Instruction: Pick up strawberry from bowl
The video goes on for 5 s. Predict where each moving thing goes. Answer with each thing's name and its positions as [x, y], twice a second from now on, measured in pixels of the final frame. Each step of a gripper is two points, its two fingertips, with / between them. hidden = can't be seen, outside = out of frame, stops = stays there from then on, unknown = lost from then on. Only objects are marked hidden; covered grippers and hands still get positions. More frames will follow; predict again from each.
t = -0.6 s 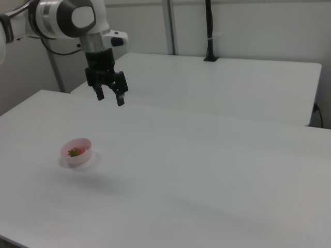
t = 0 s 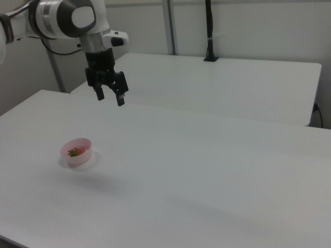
red strawberry with green leaves: [76, 152] [76, 152] [76, 152] [76, 152] [76, 152] [76, 152] [75, 152] [74, 152] [74, 144] [102, 147] [136, 152]
gripper: [122, 105]/[103, 100] [124, 106]/[102, 102] [123, 116]/[100, 115] [108, 122]/[85, 122] [87, 135]/[70, 135] [83, 145]/[67, 145] [81, 152]/[65, 153] [83, 158]/[68, 158] [80, 150]/[71, 150] [109, 127]/[100, 127] [153, 150]/[143, 150]

